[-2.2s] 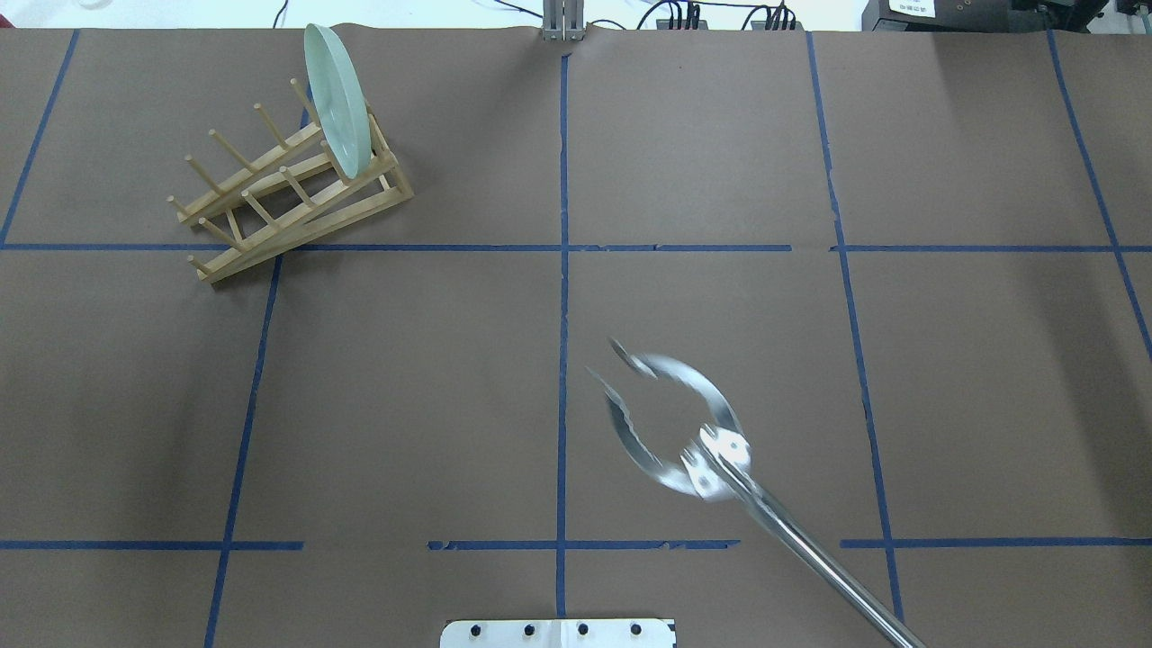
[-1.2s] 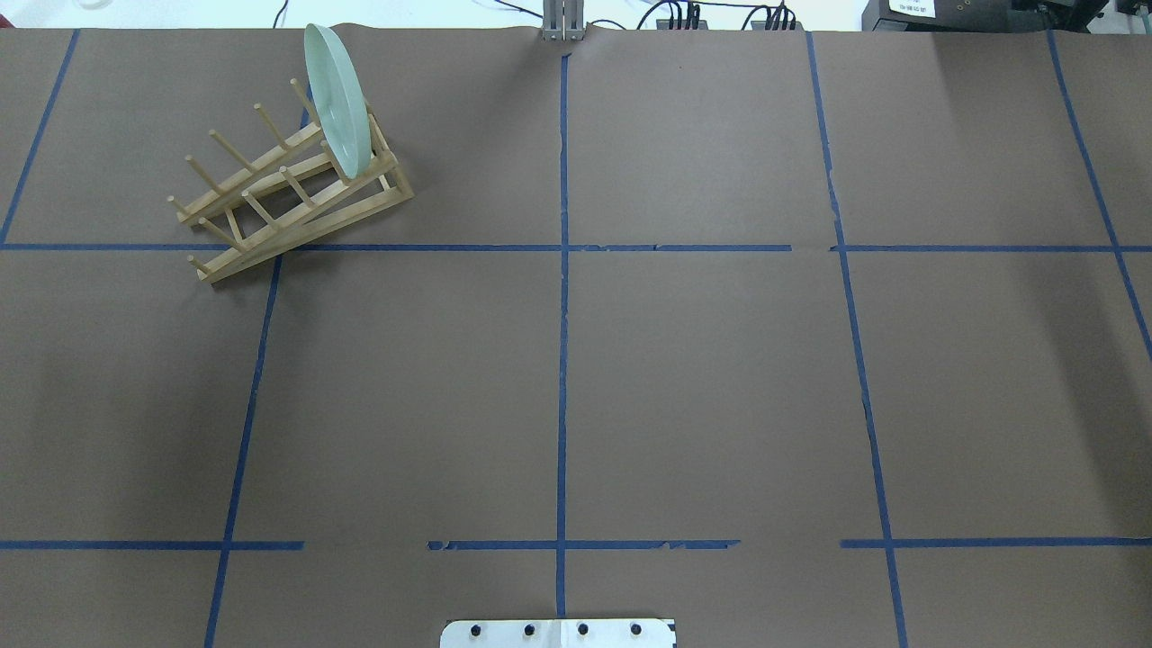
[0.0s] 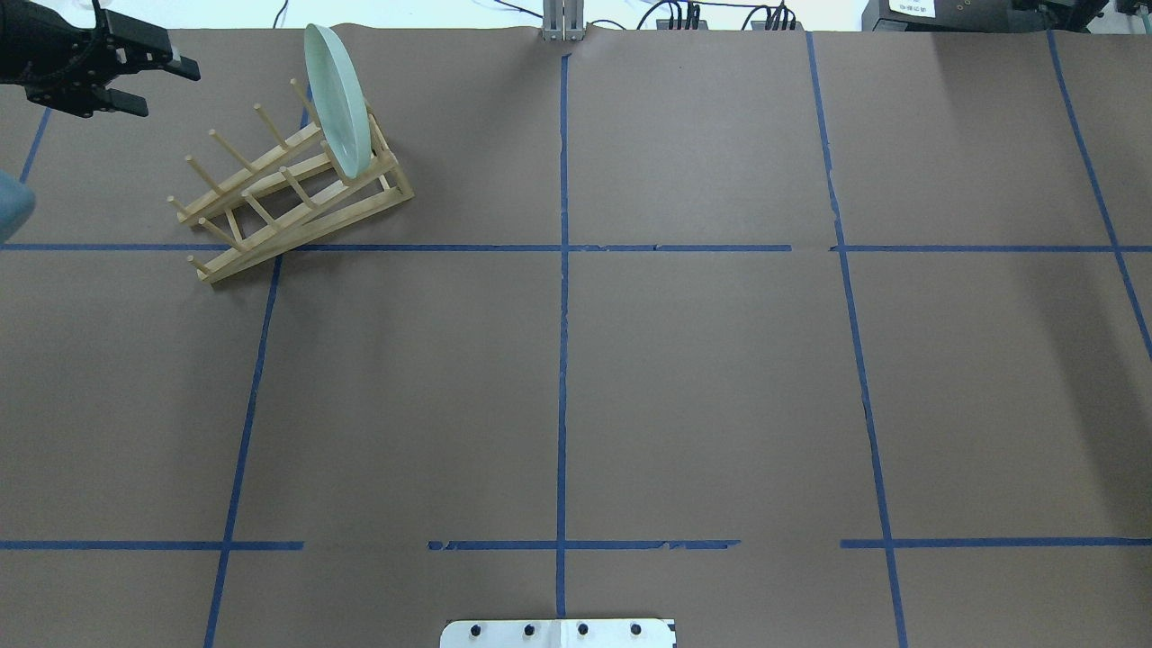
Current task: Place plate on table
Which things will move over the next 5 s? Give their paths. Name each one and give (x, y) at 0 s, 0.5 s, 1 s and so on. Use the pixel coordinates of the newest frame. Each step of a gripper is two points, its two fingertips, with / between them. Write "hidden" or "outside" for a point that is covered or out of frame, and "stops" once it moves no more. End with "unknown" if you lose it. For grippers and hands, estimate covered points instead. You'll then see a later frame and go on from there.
pale green plate: (337, 101) (337, 101) (337, 101) (337, 101) (337, 101) (338, 104) (338, 115) (336, 113) (324, 98) (304, 75) (284, 52)
robot's left gripper: (148, 108)/(196, 76) (241, 80)/(275, 22) (304, 88)/(332, 28) (328, 86)/(352, 39) (339, 80)/(354, 52) (345, 71)/(350, 61) (346, 64)/(347, 62) (343, 63)/(344, 61) (332, 66)/(332, 64) (311, 52)/(311, 50) outside

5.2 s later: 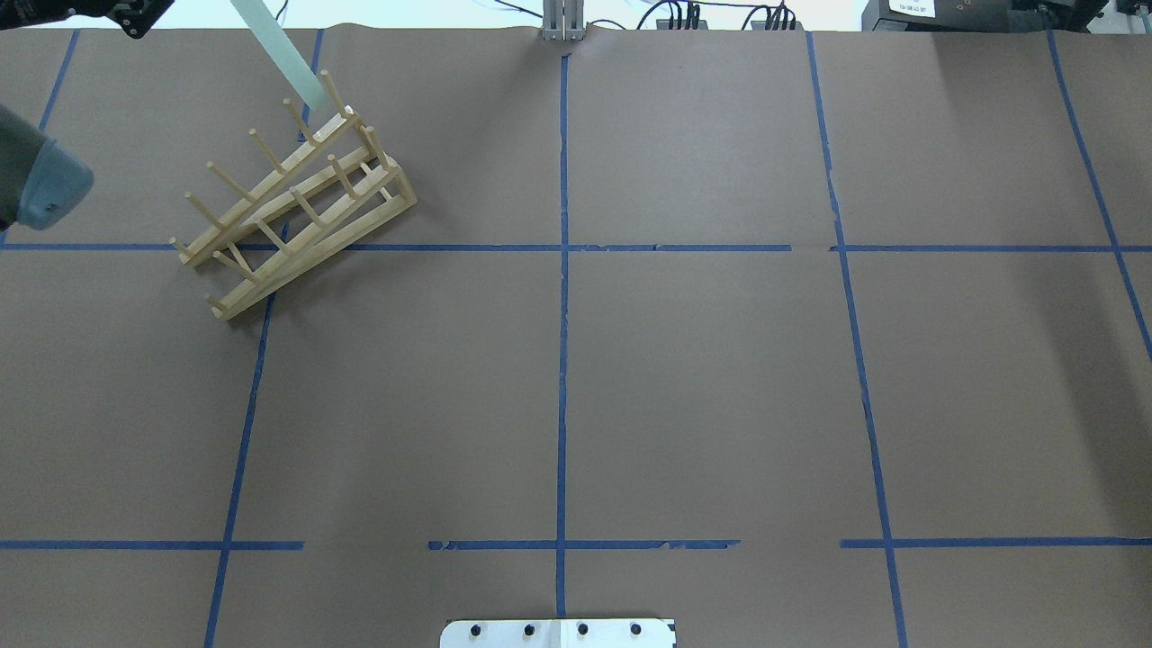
pale green plate: (275, 41) (289, 66) (365, 146) (402, 277) (400, 312) (401, 334) stops
robot's left gripper: outside outside (394, 78)/(395, 77) (470, 248)/(472, 248) (470, 341)/(472, 341) (466, 364)/(468, 364) (452, 355)/(486, 368) (444, 317)/(513, 341) (369, 187)/(449, 204) (160, 57)/(245, 78) outside

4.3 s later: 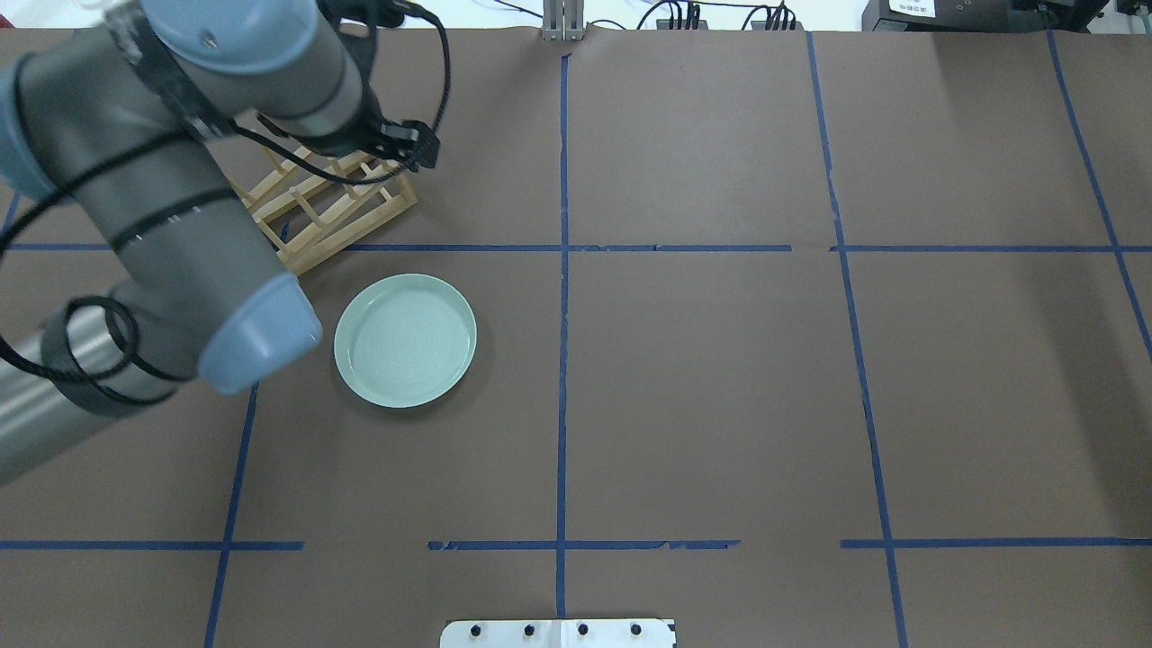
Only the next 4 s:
robot's left gripper: (275, 105)/(359, 124) outside/(68, 84) outside outside outside outside outside stops

